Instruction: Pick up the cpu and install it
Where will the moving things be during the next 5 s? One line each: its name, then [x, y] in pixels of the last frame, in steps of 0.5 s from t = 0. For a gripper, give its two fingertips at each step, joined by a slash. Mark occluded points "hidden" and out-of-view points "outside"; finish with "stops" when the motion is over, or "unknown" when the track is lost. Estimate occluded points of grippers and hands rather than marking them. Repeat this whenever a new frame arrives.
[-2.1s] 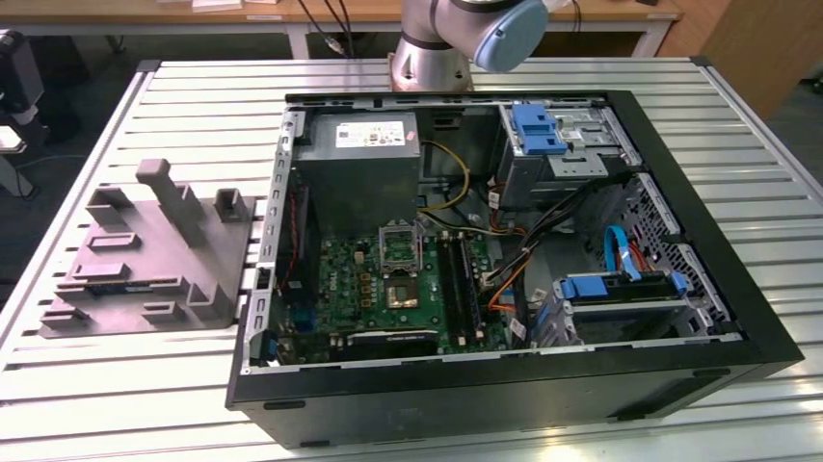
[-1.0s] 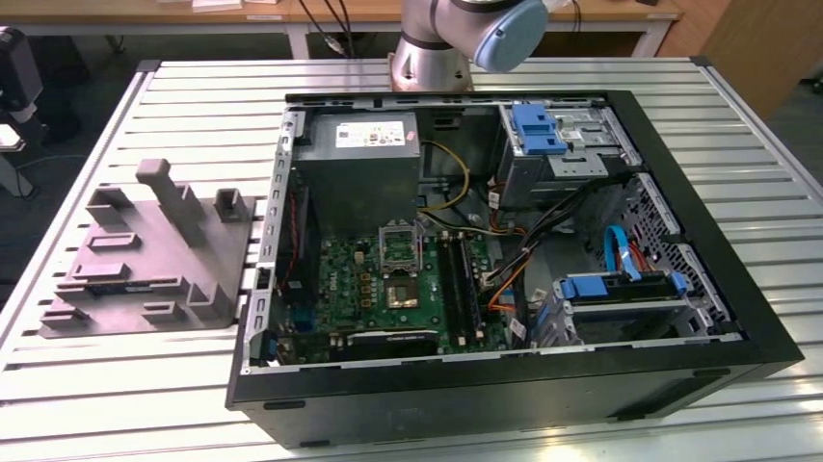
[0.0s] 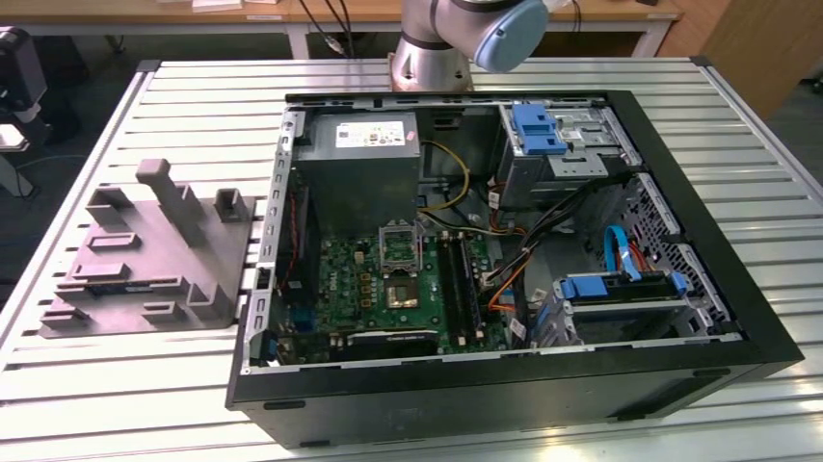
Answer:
silver square CPU chip: [6, 139] [9, 138] [12, 137] [15, 137] [17, 137] [20, 137] [23, 137] [26, 137] [29, 137] [32, 137] [37, 137]
gripper: [45, 149]/[4, 151] [47, 149]/[6, 151] [51, 149]/[10, 150] [54, 149]/[13, 150] [55, 148]/[14, 150] [58, 148]/[17, 150] [65, 148]/[24, 150] [67, 148]/[25, 150] [68, 148]/[27, 150] [70, 148]/[29, 149] [74, 148]/[33, 149]

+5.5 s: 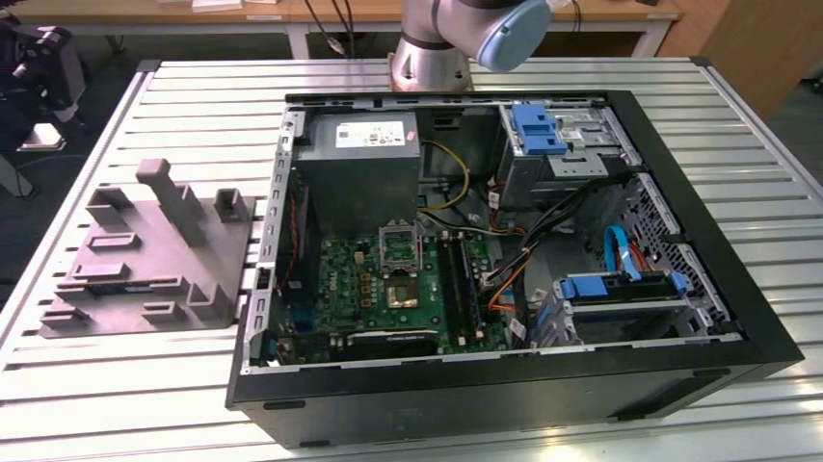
silver square CPU chip: [44, 137] [48, 137] [52, 137] [55, 137] [59, 137] [63, 136] [67, 136] [72, 136] [75, 136] stops
gripper: [80, 147]/[39, 149] [84, 147]/[43, 149] [88, 147]/[47, 149] [91, 147]/[50, 148] [95, 147]/[54, 148] [99, 146]/[58, 148] [103, 146]/[62, 148] [107, 146]/[66, 148] [110, 146]/[69, 148] stops

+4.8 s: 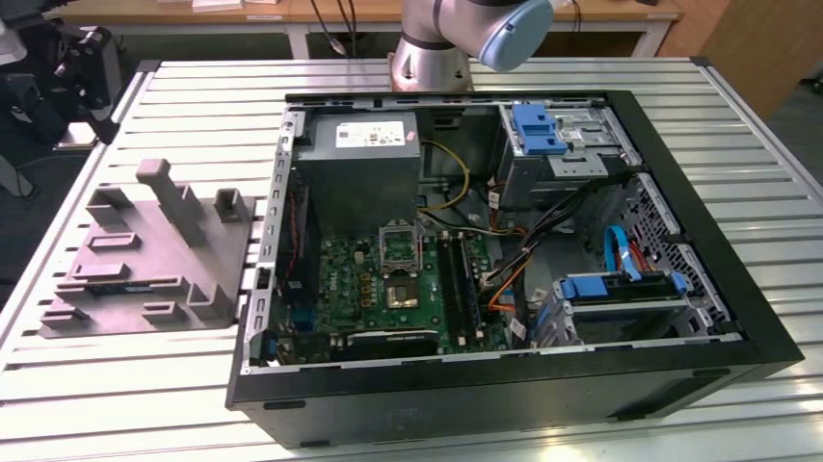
silver square CPU chip: [78, 136] [81, 136] [82, 136] [85, 136] [87, 136] [89, 135] [91, 135] [93, 135] stops
gripper: [113, 146]/[72, 147] [115, 146]/[74, 147] [116, 146]/[75, 147] [118, 146]/[77, 147] [121, 145]/[80, 147] [123, 145]/[82, 147] [125, 145]/[85, 147] [127, 145]/[87, 147] stops

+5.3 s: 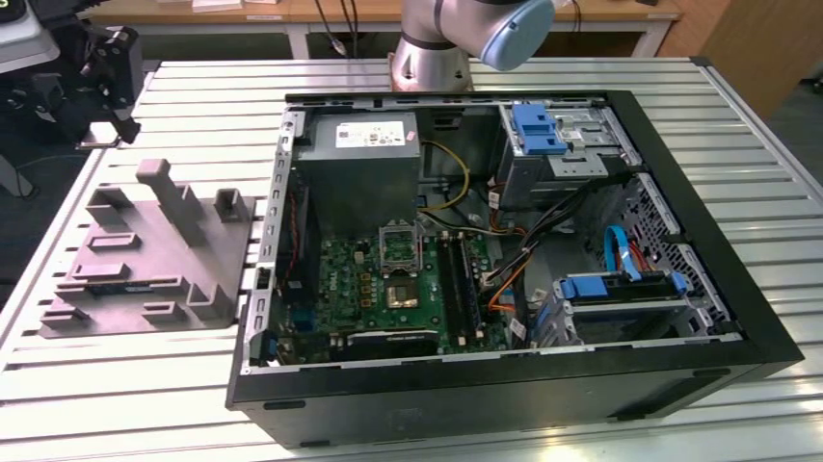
silver square CPU chip: [100, 135] [102, 135] [103, 135] [105, 135] [106, 135] [108, 135] [111, 135] stops

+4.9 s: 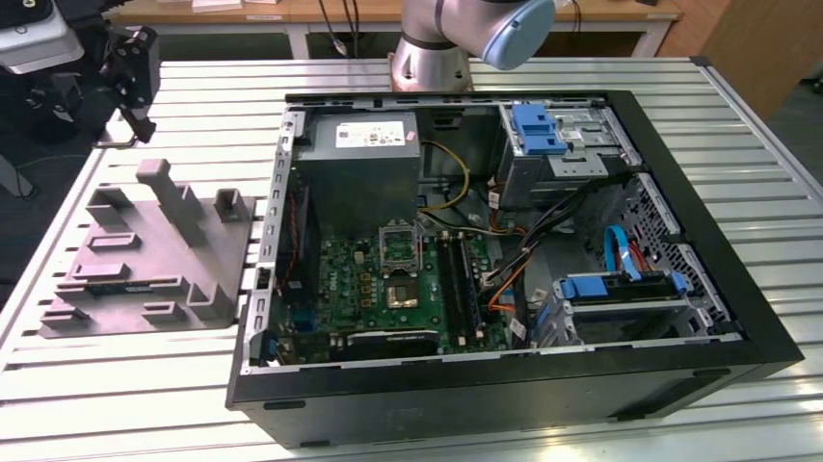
silver square CPU chip: [117, 135] [119, 135] [121, 135] [122, 135] [125, 134] [129, 134] [132, 134] [135, 134] stops
gripper: [149, 144]/[109, 146] [150, 144]/[110, 146] [151, 144]/[111, 146] [153, 144]/[112, 146] [155, 144]/[114, 145] [158, 144]/[118, 145] [162, 143]/[121, 145] [166, 143]/[125, 145] stops

